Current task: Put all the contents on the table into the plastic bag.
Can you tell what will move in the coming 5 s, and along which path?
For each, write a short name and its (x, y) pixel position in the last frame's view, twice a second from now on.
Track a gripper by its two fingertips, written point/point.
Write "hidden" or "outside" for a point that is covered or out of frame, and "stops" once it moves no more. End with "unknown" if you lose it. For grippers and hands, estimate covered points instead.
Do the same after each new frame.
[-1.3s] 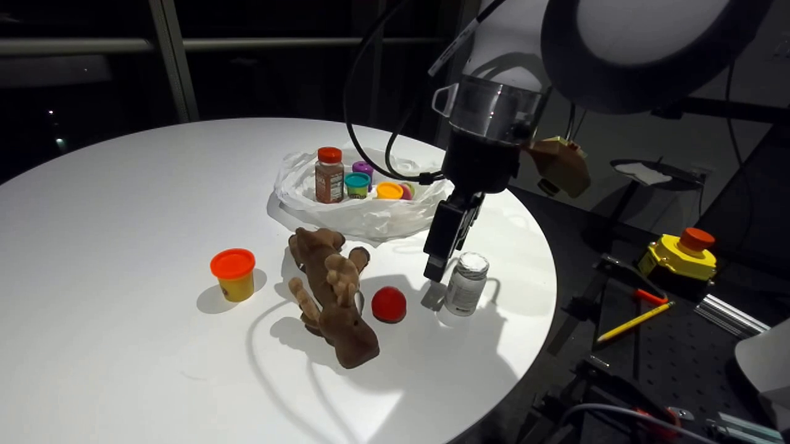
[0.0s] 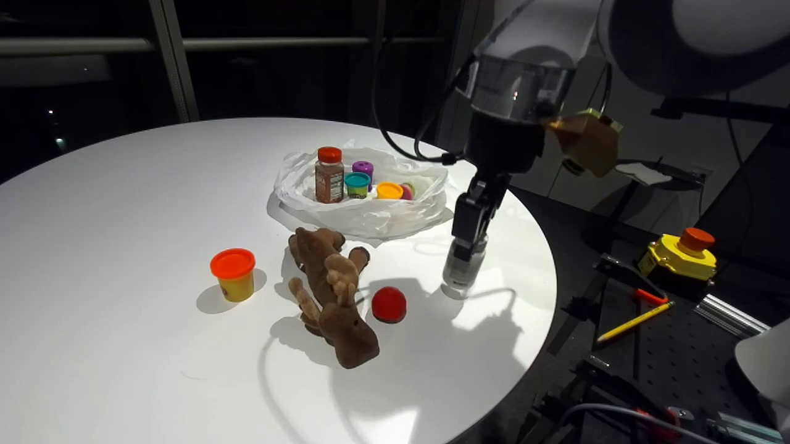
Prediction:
white pill bottle: (464, 263) (429, 233) (393, 203) (360, 176) (356, 182) (352, 189) stops
gripper: (473, 241)/(462, 258) (414, 103)/(393, 107) (380, 132)/(359, 137) (373, 164)/(353, 170) (373, 183)/(354, 190) (363, 181)/(344, 188) (365, 179)/(337, 191) (376, 156)/(338, 169) (418, 196)/(385, 223) (417, 264)/(395, 307) (408, 290)/(395, 327)

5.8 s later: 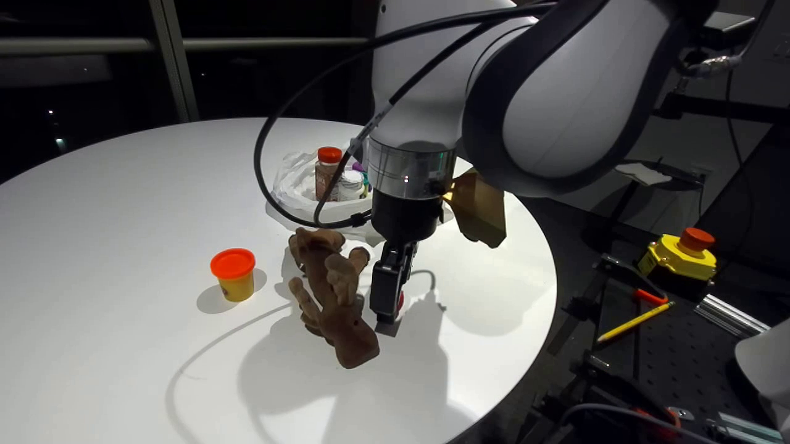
red ball: (388, 301) (386, 299) (383, 244) (382, 171) (386, 151) (382, 169) (382, 179) stops
gripper: (400, 279)/(386, 319) (390, 284)/(380, 314) (384, 270)/(375, 291) (387, 156)/(372, 167) (395, 152)/(379, 159) (389, 165)/(372, 171) (394, 162)/(370, 170) (381, 141)/(344, 152) (353, 140)/(302, 164) (297, 188)/(250, 231) (269, 243)/(225, 293)

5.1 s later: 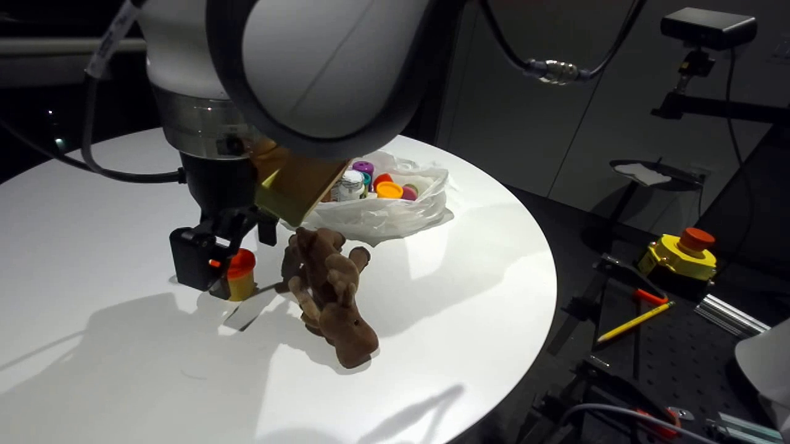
yellow tub with red-orange lid: (235, 274) (236, 272) (244, 263) (241, 206) (328, 142) (411, 137) (417, 157) (407, 168) (400, 177) (397, 189) (397, 189)
gripper: (265, 243)/(223, 292) (259, 234)/(220, 280) (249, 244)/(227, 269) (243, 185)/(218, 206) (335, 127)/(315, 143) (417, 124)/(400, 138) (421, 146)/(405, 157) (412, 161)/(396, 171) (403, 169)/(388, 180) (401, 156)/(373, 177) (401, 138)/(368, 160)

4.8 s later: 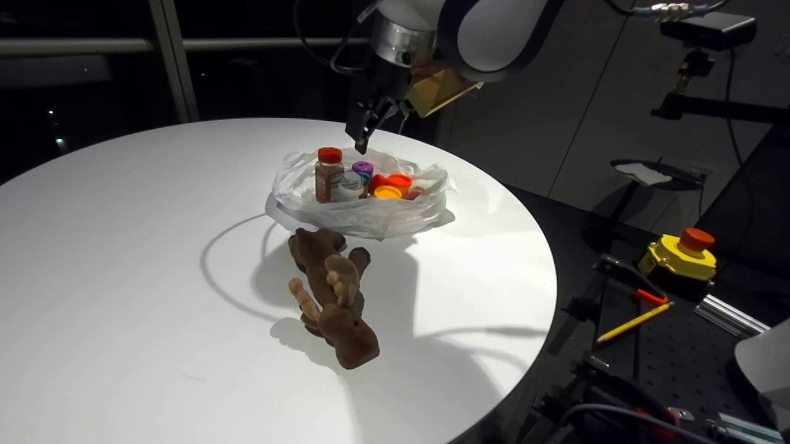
brown plush moose: (333, 294) (333, 294) (333, 294) (333, 294) (333, 294) (334, 290) (336, 240) (354, 162) (368, 140) (382, 146) (382, 161)
gripper: (392, 130)/(361, 150) (416, 175)/(383, 203) (387, 219)/(348, 253) (348, 234)/(308, 269) (344, 237)/(306, 270) (332, 248)/(308, 266) (324, 218)/(316, 222) (351, 114)/(344, 118) (357, 108)/(352, 115) (370, 114)/(367, 122) (371, 134)/(367, 142)

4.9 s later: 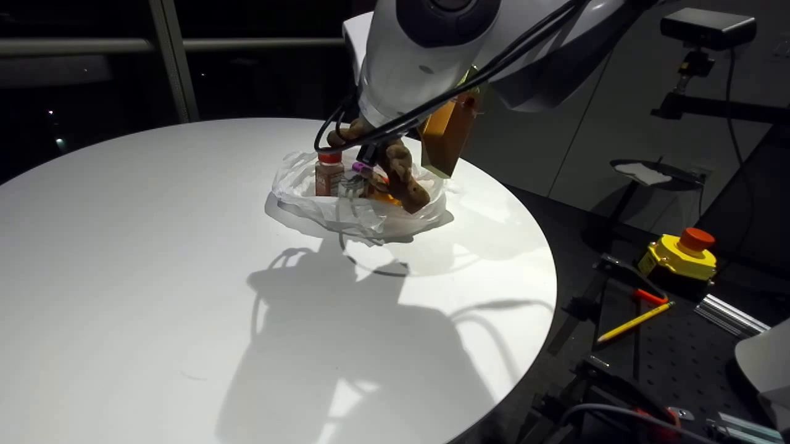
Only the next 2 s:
gripper: (373, 134)/(369, 142) (361, 125)/(357, 132) (362, 135)/(359, 142) (362, 144)/(356, 161) (374, 101)/(349, 130)

